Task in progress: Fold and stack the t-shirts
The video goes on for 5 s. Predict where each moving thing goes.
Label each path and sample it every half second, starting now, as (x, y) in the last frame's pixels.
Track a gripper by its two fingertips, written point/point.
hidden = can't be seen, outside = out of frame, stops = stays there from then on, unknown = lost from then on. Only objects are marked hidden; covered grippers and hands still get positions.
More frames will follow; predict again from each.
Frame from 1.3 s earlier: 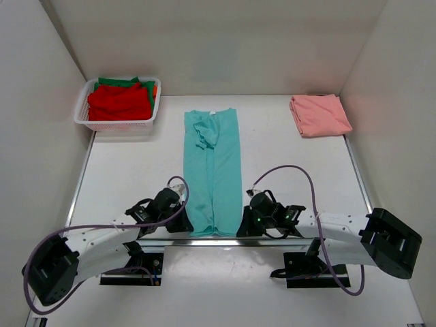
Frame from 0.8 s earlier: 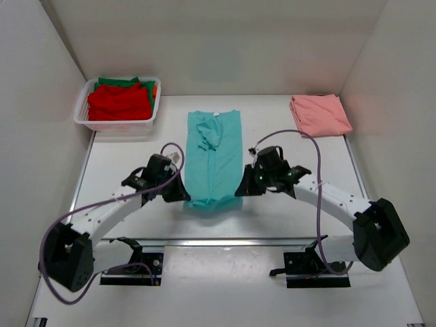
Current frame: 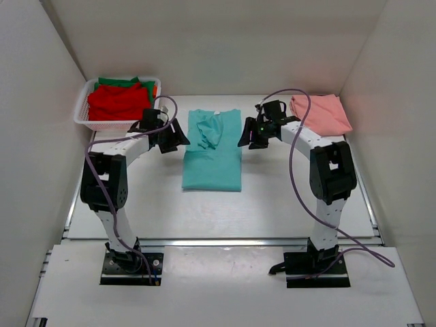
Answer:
teal t-shirt: (213, 151) (213, 151) (212, 154) (211, 174) (216, 178) (217, 162) (216, 156) (213, 154) (222, 147) (262, 123) (299, 116)
robot's left gripper: (178, 149)/(190, 143) (177, 193)/(189, 189) (186, 182)/(189, 181) (184, 214)/(184, 214) (188, 201)/(188, 201) (191, 139)/(194, 137) (183, 141)/(196, 130) (194, 151)/(208, 141) (191, 154)/(203, 143) (183, 156)/(196, 145) (181, 161)/(194, 150)
robot's right gripper: (238, 146)/(248, 148) (241, 191)/(252, 194) (235, 187)/(237, 188) (238, 217)/(240, 217) (244, 202)/(245, 202) (243, 132)/(247, 135) (243, 140)/(257, 146) (225, 152)/(235, 157) (238, 136)/(240, 136) (279, 116)/(281, 115) (318, 105)/(320, 105)

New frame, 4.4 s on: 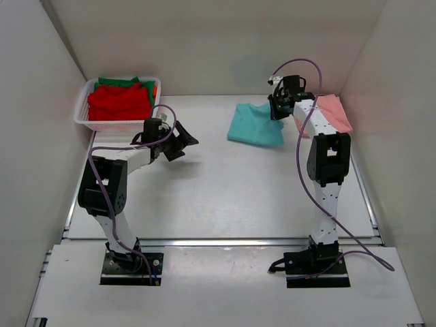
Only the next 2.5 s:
teal t-shirt: (256, 125) (293, 118) (313, 113) (318, 111) stops
robot's left gripper: (184, 153)/(197, 142) (181, 160)/(194, 150) (181, 159)/(195, 149) (181, 161)/(195, 152) (181, 164)/(195, 155) (178, 169)/(195, 163)
robot's right gripper: (273, 118)/(274, 117) (311, 107)/(313, 106) (334, 103)/(336, 103) (342, 102)/(345, 101) (345, 102)/(348, 102) (332, 100)/(359, 103)

